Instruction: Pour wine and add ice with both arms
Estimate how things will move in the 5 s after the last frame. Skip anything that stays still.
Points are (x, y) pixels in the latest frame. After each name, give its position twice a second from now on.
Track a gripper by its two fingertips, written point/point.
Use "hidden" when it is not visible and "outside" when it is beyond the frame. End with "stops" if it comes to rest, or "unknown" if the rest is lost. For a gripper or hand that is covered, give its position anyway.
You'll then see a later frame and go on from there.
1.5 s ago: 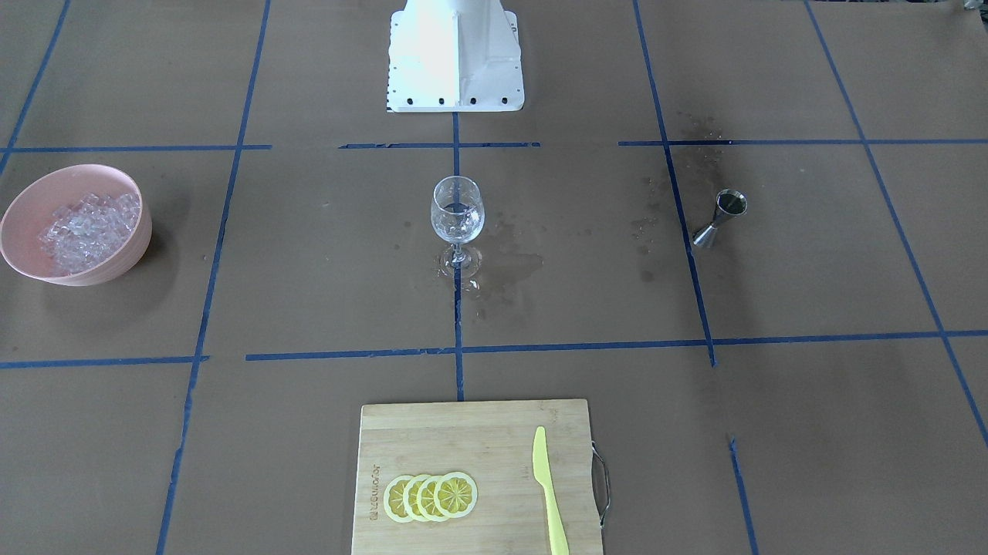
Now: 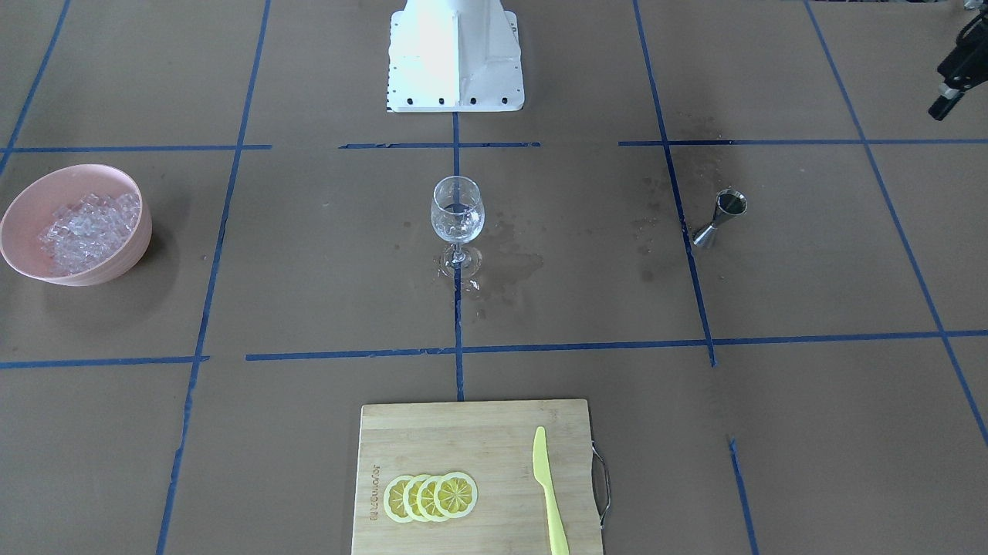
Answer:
robot's left gripper: outside/(938, 116) (866, 130)/(816, 118) (802, 128)/(754, 120) (767, 136)/(720, 136) (767, 150)/(719, 153) (755, 174)/(707, 177) (741, 198)/(692, 202) (730, 208)/(684, 212) (739, 214)/(694, 219) (735, 223)/(692, 228) (734, 228)/(694, 234)

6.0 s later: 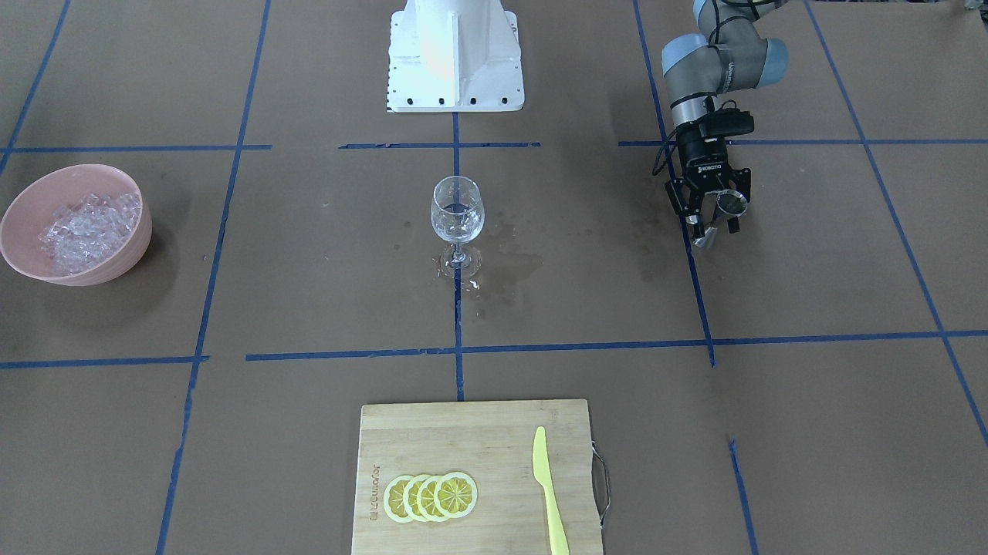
steel jigger: (719, 217) (724, 215) (726, 212) (722, 211) (718, 210) (678, 207) (629, 202) (596, 193) (563, 185) (530, 176) (523, 180)
robot's left gripper: (735, 234)/(703, 239) (726, 238)/(715, 239) (737, 232)/(726, 234) (737, 230)/(725, 231) (731, 236)/(717, 238) (687, 237)/(672, 238) (629, 231)/(613, 231) (582, 223)/(566, 222) (566, 220)/(549, 218) (537, 208)/(522, 206) (531, 209)/(516, 208)
robot's right gripper: outside outside outside outside outside outside outside outside (28, 209)/outside (56, 209)/outside (105, 208)/(41, 213)

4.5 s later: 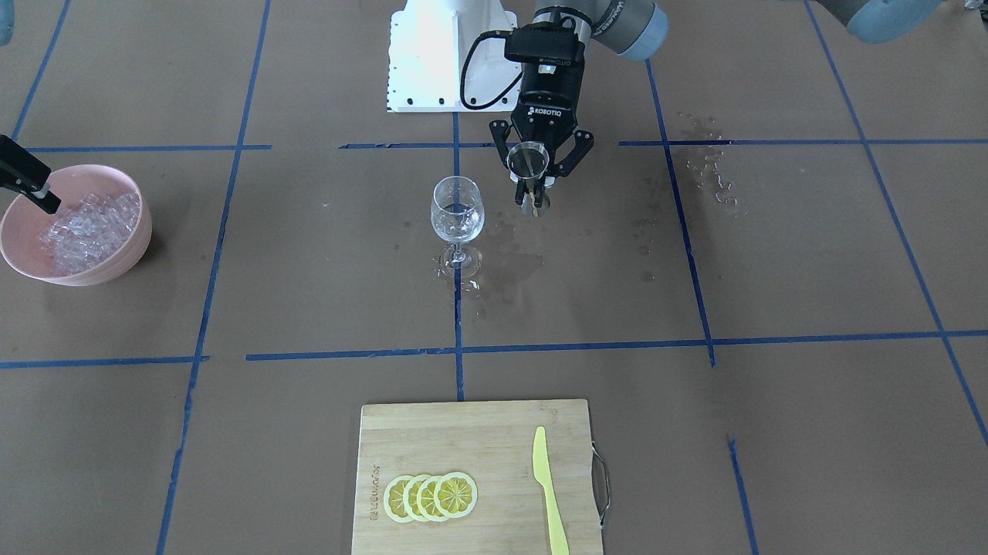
steel jigger: (529, 176) (523, 180) (517, 185) (512, 188) (508, 186) (505, 184) (503, 180) (502, 175) (503, 173) (533, 171) (591, 168)
robot's left gripper: (537, 208)/(521, 205) (531, 209)/(516, 208) (522, 211)/(509, 211) (525, 214)/(513, 215) (526, 214)/(518, 217) (518, 208)/(511, 211) (509, 201)/(506, 205) (508, 198)/(507, 203) (508, 194)/(508, 199) (526, 194)/(523, 199) (591, 198)/(584, 203)
robot's right gripper: (57, 209)/outside (106, 208)/(43, 213) (121, 209)/(58, 213) (117, 208)/(54, 212) (113, 206)/(51, 210) stops

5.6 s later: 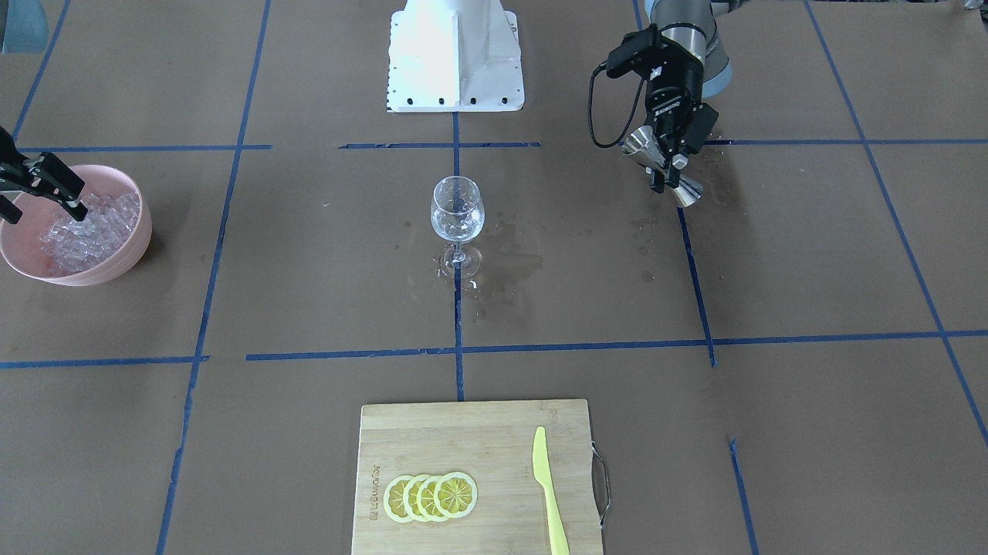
steel jigger: (661, 165) (687, 159) (705, 156) (707, 156) (706, 156) (706, 156) (708, 166) (710, 180) (713, 193) (719, 204) (726, 213)
clear ice cube: (77, 227) (77, 227) (77, 227) (77, 227) (77, 227) (77, 227) (74, 217) (70, 204) (66, 192) (67, 179) (69, 165)
robot's left gripper: (669, 187)/(657, 191) (706, 179)/(691, 182) (717, 179)/(700, 180) (716, 180)/(700, 181) (716, 180)/(700, 181) (715, 180)/(699, 181) (699, 184)/(684, 183) (709, 208)/(695, 205) (715, 223)/(702, 222) (722, 230)/(710, 230) (730, 237)/(718, 237)
robot's right gripper: (84, 218)/(23, 221) (105, 223)/(43, 226) (115, 222)/(54, 226) (111, 224)/(51, 227) (109, 227)/(69, 228) (96, 228)/(79, 229) (78, 219)/(61, 220) (75, 205)/(58, 207) (84, 184)/(67, 187) (87, 171)/(70, 176) (88, 164)/(71, 170)

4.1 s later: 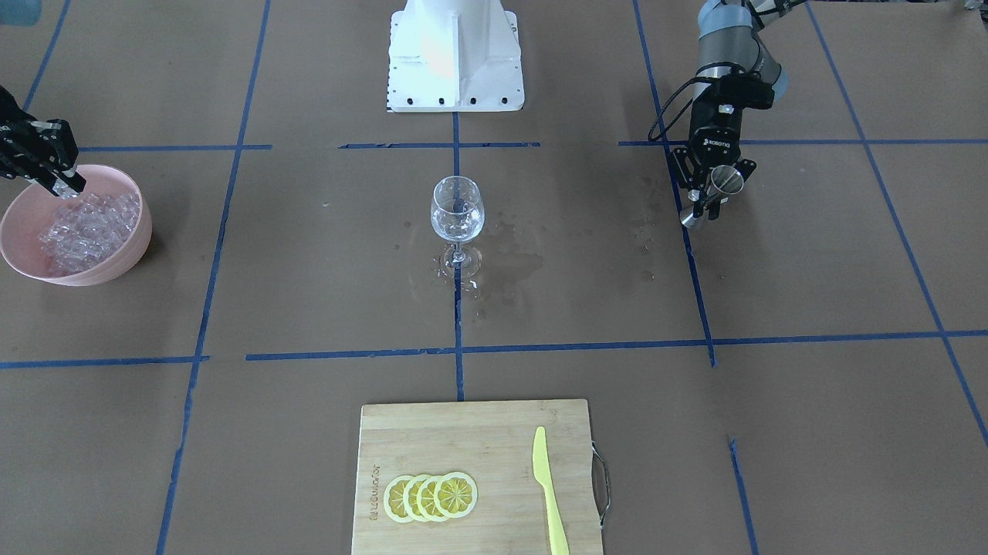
steel jigger: (713, 196) (720, 205) (727, 214) stops
clear ice cube: (65, 190) (67, 176) (72, 163) (101, 162) (129, 160) (160, 159) (217, 157) (277, 159) (304, 160) (355, 169) (413, 179)
robot's left gripper: (716, 225)/(704, 224) (724, 232)/(712, 232) (730, 238)/(719, 238) (733, 241)/(721, 242) (731, 240)/(719, 241) (734, 240)/(715, 241) (738, 236)/(700, 237) (740, 221)/(688, 223) (729, 199)/(677, 200) (711, 159)/(659, 160) (706, 120)/(653, 116)
robot's right gripper: (84, 180)/(67, 184) (87, 169)/(71, 174) (87, 164)/(70, 169) (94, 156)/(77, 163) (117, 156)/(101, 164) (176, 156)/(160, 165) (235, 154)/(220, 162) (297, 157)/(281, 166) (320, 156)/(304, 165) (355, 167)/(339, 176) (424, 178)/(408, 186)

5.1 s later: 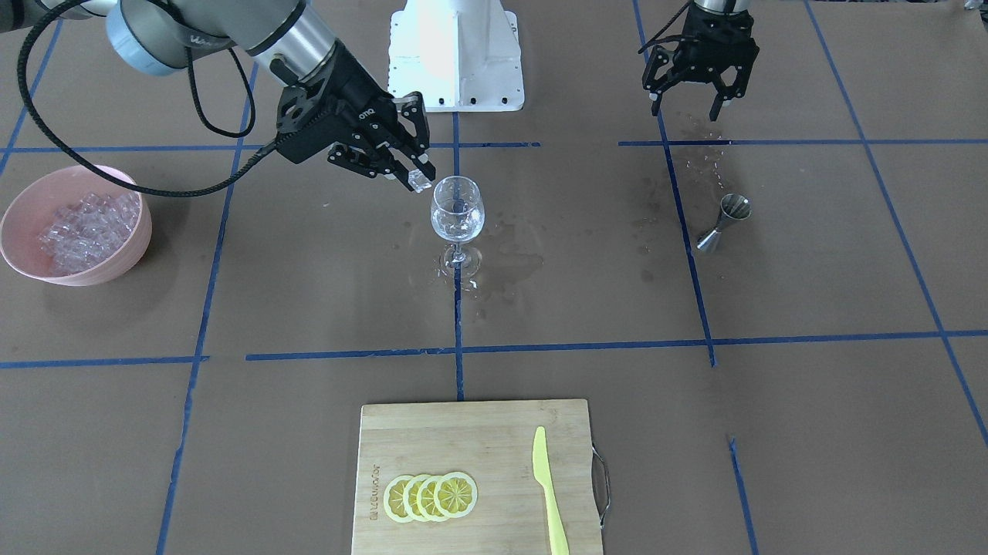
clear ice cube: (420, 180) (451, 176) (455, 196) (457, 219) stops
robot's left gripper: (709, 120)/(656, 115) (751, 123)/(693, 115) (787, 124)/(725, 114) (842, 122)/(773, 111) outside/(919, 110) outside outside outside outside outside outside
robot's right gripper: (433, 178)/(416, 186) (468, 174)/(452, 182) (471, 172)/(455, 180) (484, 156)/(429, 183) (442, 156)/(383, 182) (352, 188)/(291, 212) (247, 230)/(181, 250) (128, 252)/(52, 271) outside outside outside

